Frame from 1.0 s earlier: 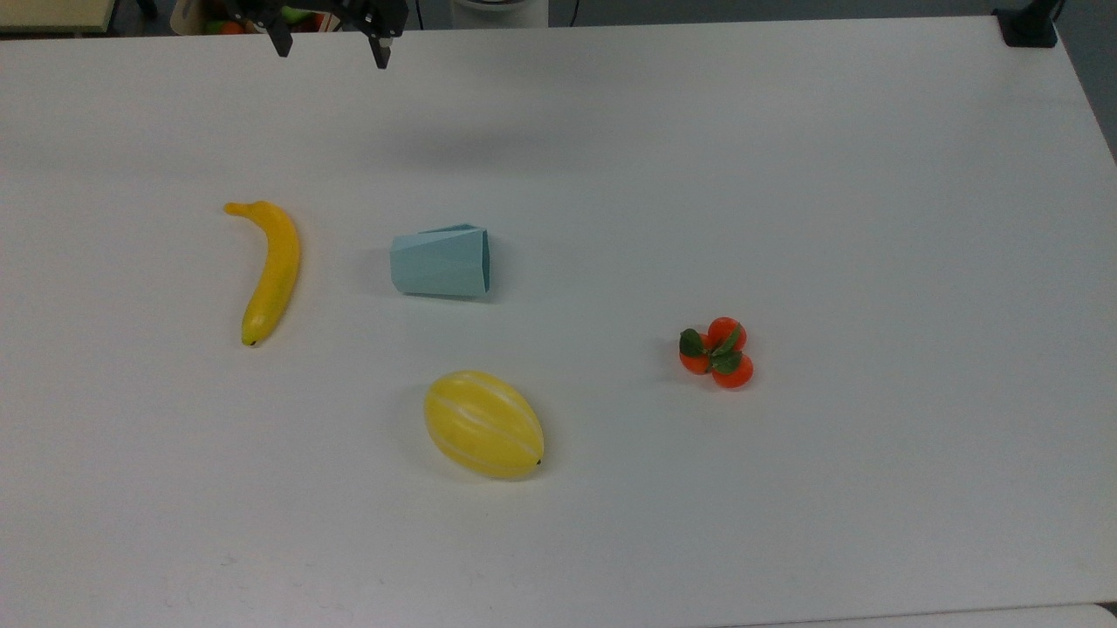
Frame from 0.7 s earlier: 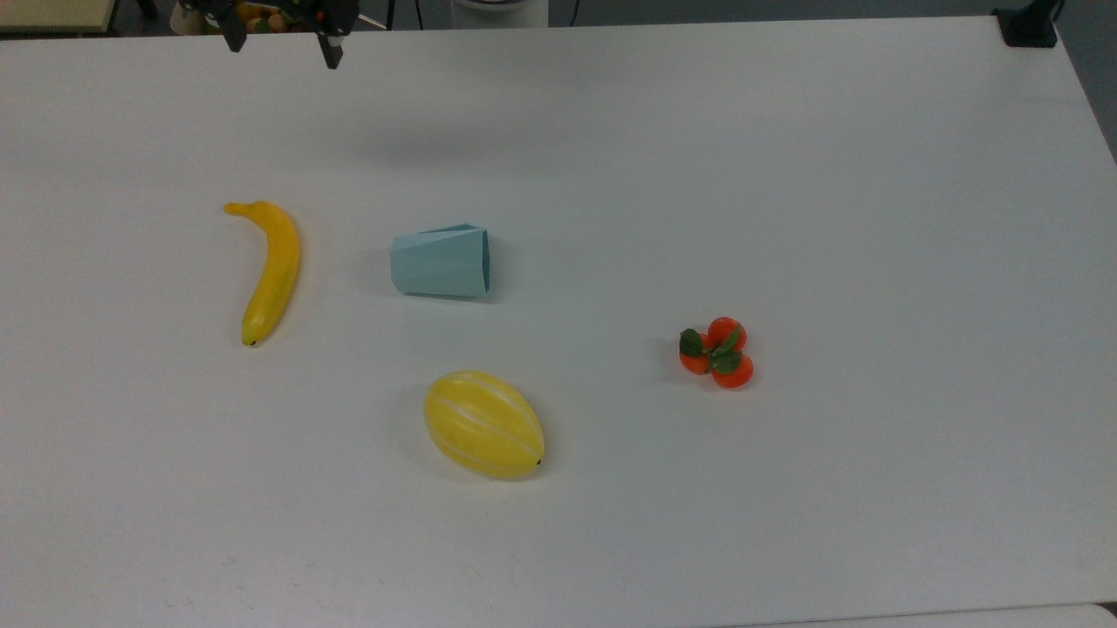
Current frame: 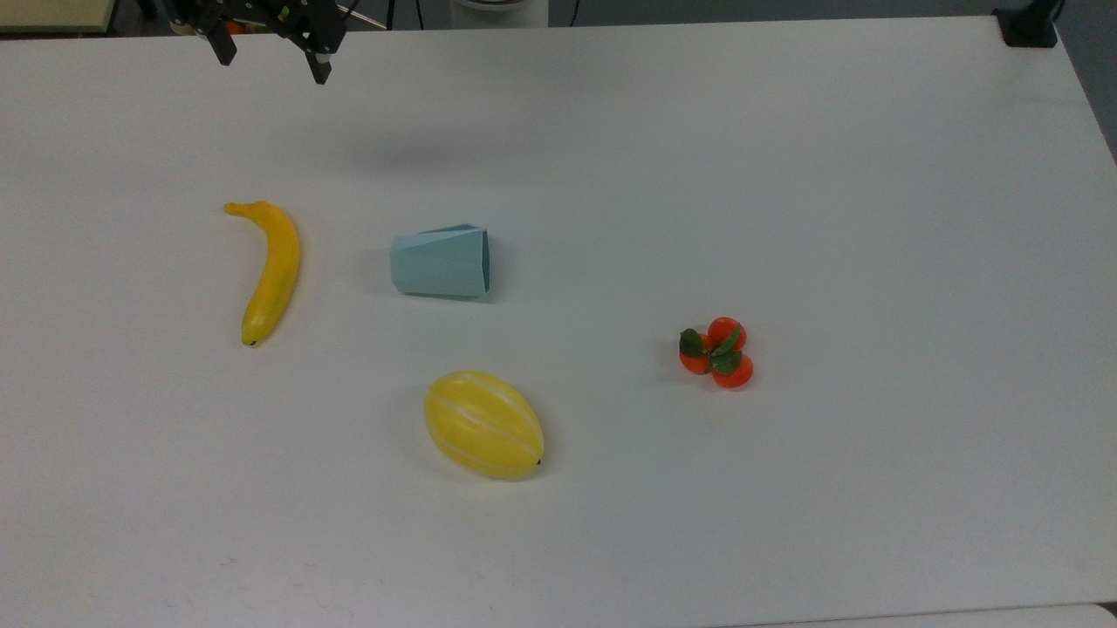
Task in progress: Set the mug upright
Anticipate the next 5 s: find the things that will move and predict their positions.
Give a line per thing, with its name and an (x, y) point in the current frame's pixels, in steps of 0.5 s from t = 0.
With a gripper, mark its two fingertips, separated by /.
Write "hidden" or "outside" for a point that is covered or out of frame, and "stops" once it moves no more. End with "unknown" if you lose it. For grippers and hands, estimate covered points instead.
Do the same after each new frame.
light blue faceted mug: (440, 262) (440, 262) (440, 262) (440, 262) (440, 262) (440, 262) (438, 264) (441, 261) (454, 244) (448, 225) (441, 235)
gripper: (235, 64)/(323, 83) (244, 74)/(332, 93) (265, 89)/(352, 106) (334, 129)/(421, 140) (388, 169)/(471, 177) (417, 214)/(486, 226) (409, 236)/(460, 246) (417, 240)/(426, 242) (423, 229)/(431, 232) (412, 216)/(419, 219) (409, 230)/(416, 233)

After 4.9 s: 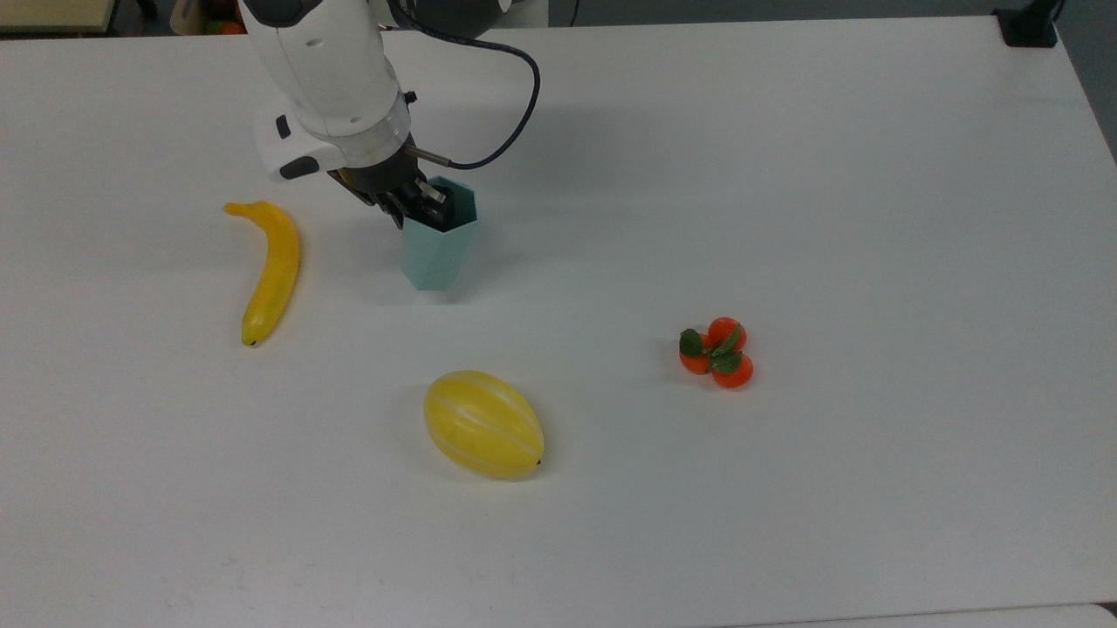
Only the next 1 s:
light blue faceted mug: (438, 234) (453, 244) (459, 248)
gripper: (406, 227)/(413, 229) (418, 237)/(428, 241) (412, 240)/(434, 249)

